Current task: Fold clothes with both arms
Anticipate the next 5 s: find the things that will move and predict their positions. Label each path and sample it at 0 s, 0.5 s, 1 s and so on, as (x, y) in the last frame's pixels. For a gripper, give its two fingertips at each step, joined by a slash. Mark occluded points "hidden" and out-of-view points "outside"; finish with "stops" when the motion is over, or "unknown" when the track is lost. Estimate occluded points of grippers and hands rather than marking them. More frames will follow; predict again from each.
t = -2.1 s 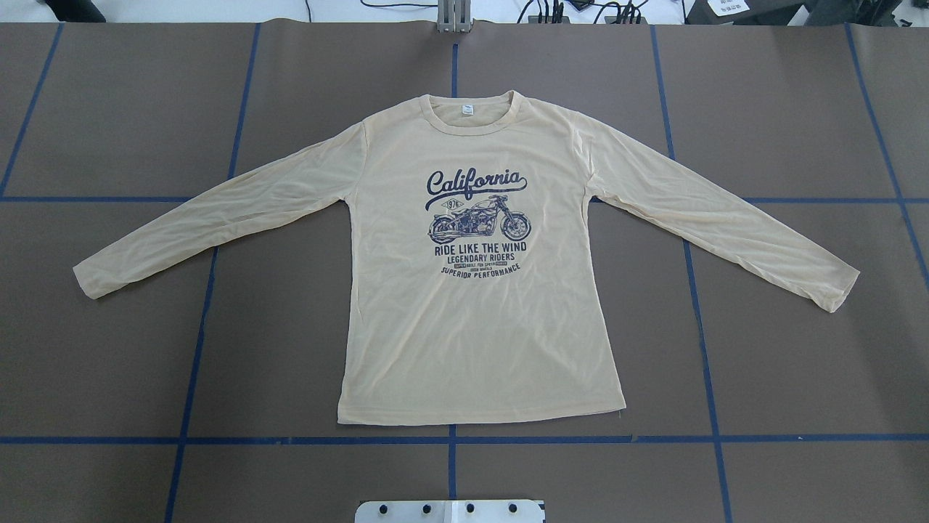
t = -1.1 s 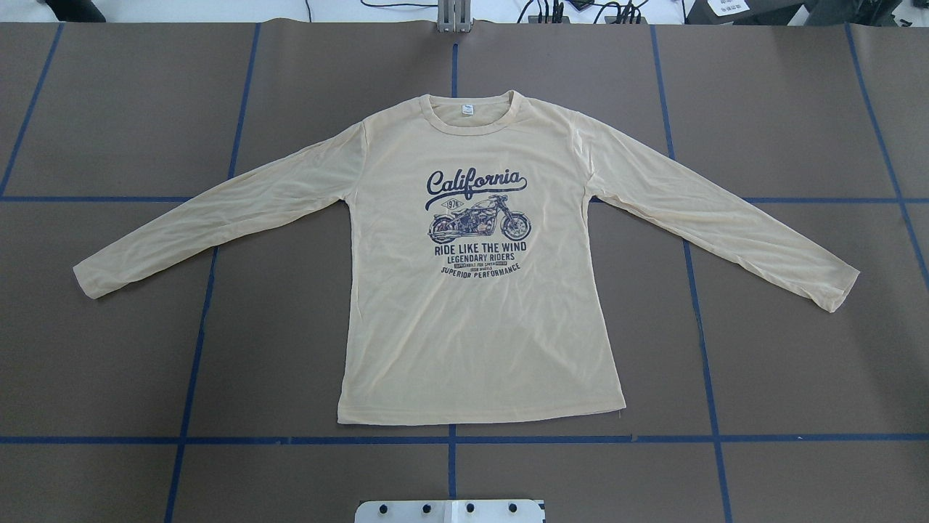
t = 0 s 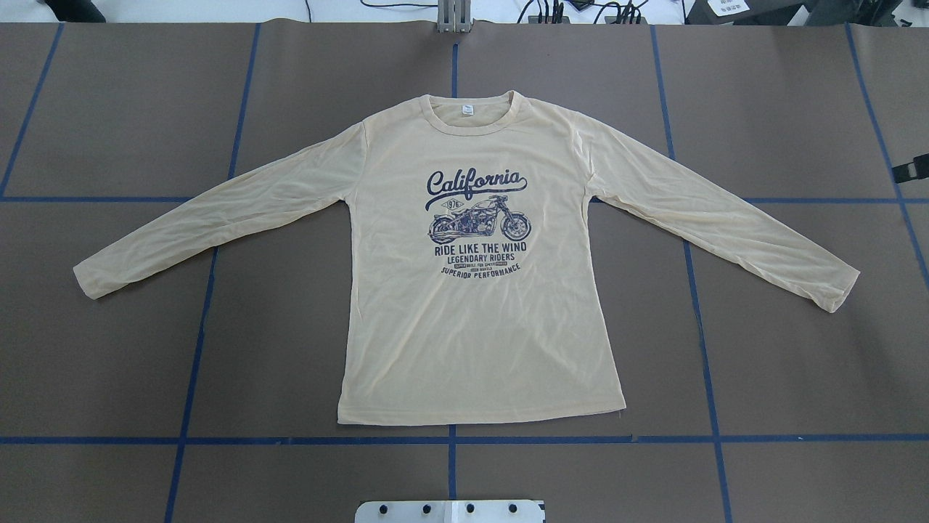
robot's right gripper: (899, 174)/outside (838, 228)/(885, 222) (837, 243)/(876, 240) (829, 257)/(857, 254) (845, 272)/(869, 269) (844, 272)/(865, 269) (832, 264)/(853, 261) (835, 266)/(856, 262) (839, 268)/(860, 265) stops

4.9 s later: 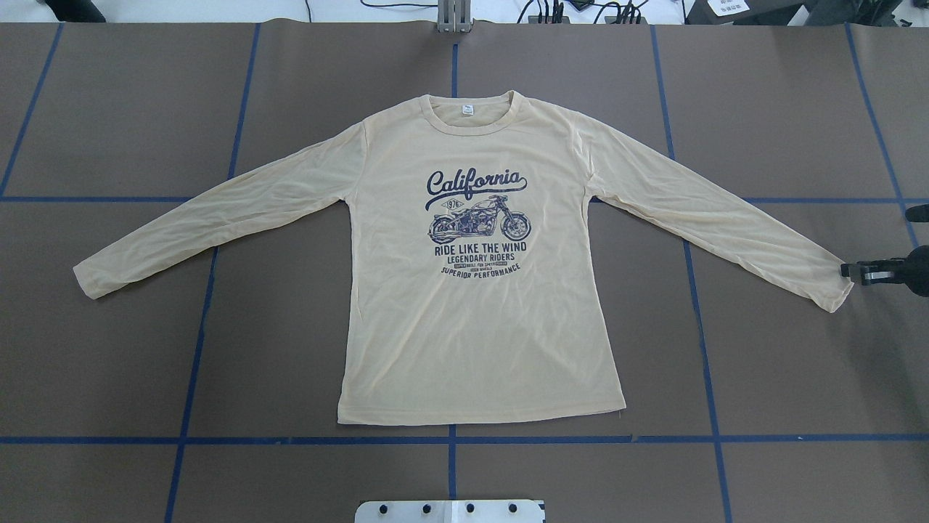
cream long-sleeve shirt: (473, 254) (473, 254) (473, 254) (473, 254) (471, 253) (463, 252) (449, 253) stops
robot's right gripper: (841, 270)/(857, 267) (842, 272)/(858, 269) (843, 273)/(858, 271) (845, 268)/(846, 268) (825, 222)/(826, 222) (708, 127)/(709, 128) (518, 93)/(520, 93) (380, 95)/(381, 95) (338, 130)/(342, 131) (310, 121)/(341, 129) (351, 90)/(410, 103)

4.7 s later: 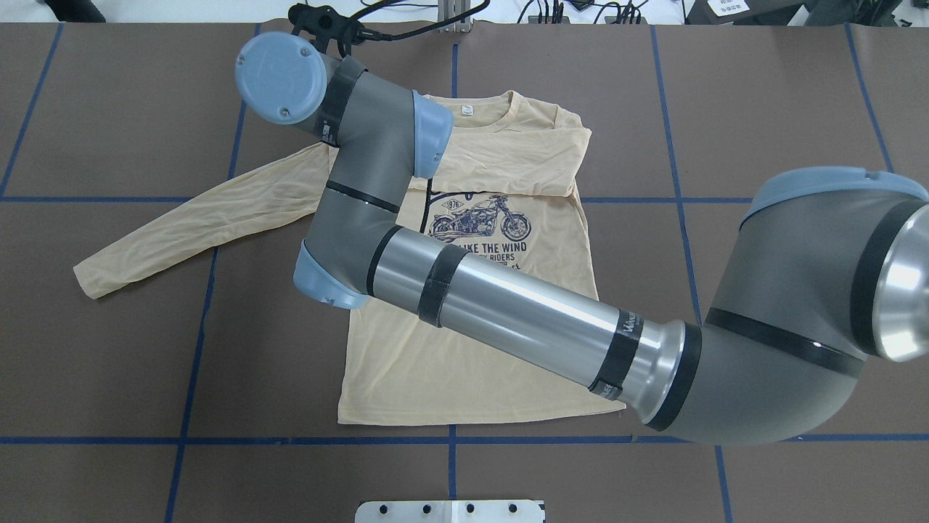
robot's left gripper: outside outside (8, 172)/(55, 187) (23, 214)/(71, 226) (49, 242)/(91, 248) (67, 254)/(103, 260) (75, 261)/(108, 267) (73, 267)/(103, 272) (90, 269)/(93, 269) (97, 265)/(98, 265) (157, 215)/(158, 215)
robot's right gripper: (308, 103)/(359, 116) (412, 84)/(472, 93) (614, 107)/(675, 102) (777, 132)/(835, 118) (823, 142)/(878, 127) stops

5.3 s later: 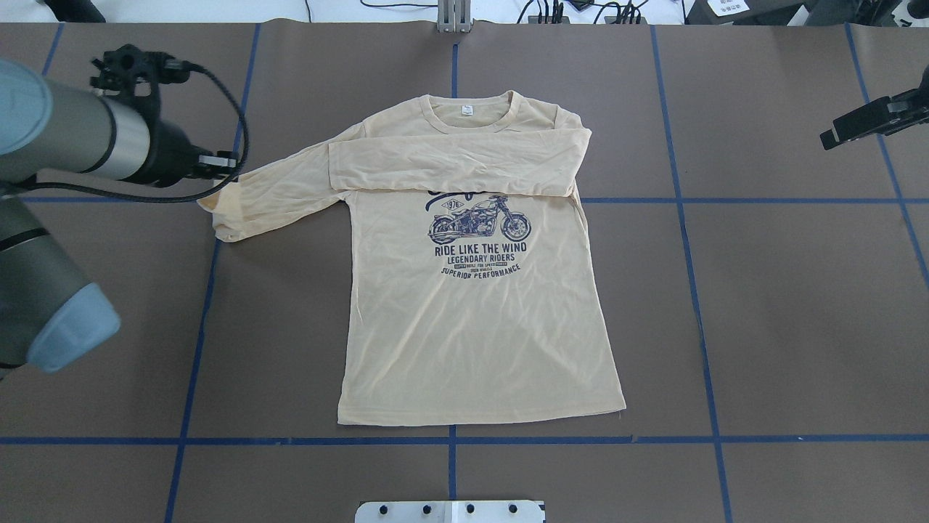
robot's left gripper: (233, 175)/(234, 175) (377, 119)/(378, 119) (481, 92)/(482, 92) (531, 131)/(533, 131) (574, 133)/(575, 132) (568, 134)/(602, 110) (527, 161)/(580, 139) (410, 202)/(466, 194) (327, 264)/(382, 263) (302, 334)/(356, 335) (314, 392)/(362, 391)
robot's right gripper: (824, 142)/(880, 128) (824, 142)/(880, 129) (824, 142)/(880, 129) (824, 142)/(880, 129) (824, 142)/(880, 129) (824, 142)/(880, 129) (812, 134)/(869, 126) (731, 170)/(787, 171) (652, 275)/(712, 278) (624, 343)/(683, 344) (620, 348)/(679, 350)

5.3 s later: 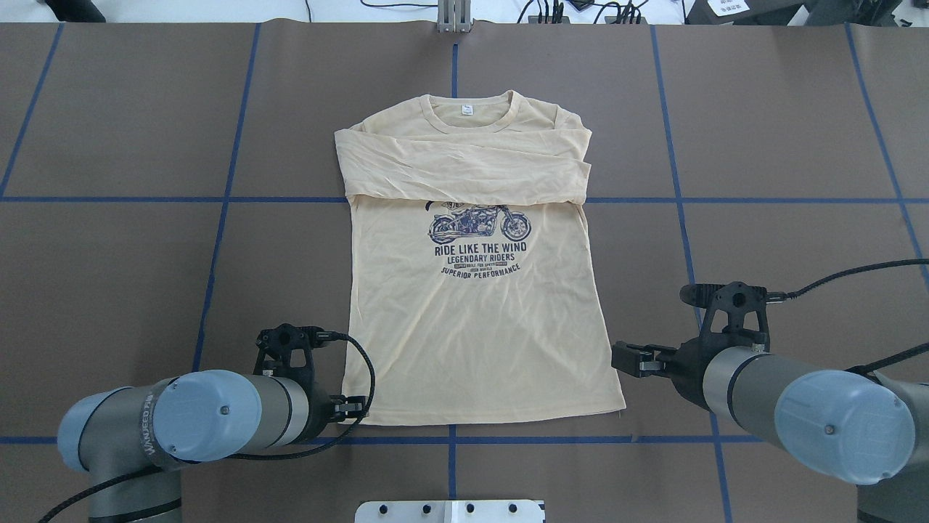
robot's left gripper: (327, 407)/(361, 406) (331, 411)/(359, 409) (331, 414)/(357, 413) (337, 418)/(356, 418) (346, 419)/(349, 419) (351, 419)/(352, 419) (354, 418)/(355, 418) stops
robot's right gripper: (619, 348)/(678, 349) (618, 348)/(677, 349) (618, 348)/(677, 350) (618, 348)/(677, 350) (618, 348)/(678, 350) (618, 350)/(677, 351) (615, 354)/(672, 354) (609, 376)/(655, 376) (609, 398)/(639, 398) (601, 408)/(627, 408) (605, 407)/(618, 406)

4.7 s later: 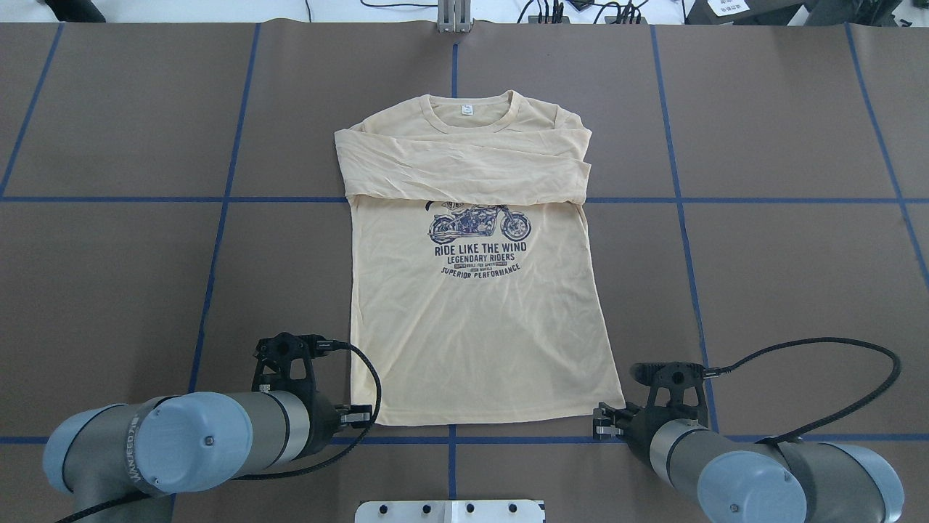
cream long-sleeve shirt: (473, 263) (473, 263) (473, 263) (472, 264) (468, 308) (464, 359) (463, 311) (461, 278) (460, 274) stops
robot's left gripper: (355, 412)/(355, 412) (355, 412)/(355, 412) (356, 412)/(357, 412) (355, 411)/(356, 411) (338, 488)/(339, 488) (331, 494)/(332, 494) (318, 359)/(319, 359) (309, 278)/(310, 278) (328, 246)/(329, 246) (332, 225)/(332, 225) (327, 212)/(328, 212)
robot's right gripper: (600, 409)/(624, 408) (612, 404)/(613, 404) (613, 395)/(614, 395) (607, 396)/(608, 396) (621, 462)/(622, 462) (627, 446)/(628, 446) (611, 317)/(612, 318) (602, 224)/(603, 224) (578, 190)/(579, 190) (571, 178)/(572, 179) (575, 177)/(575, 177)

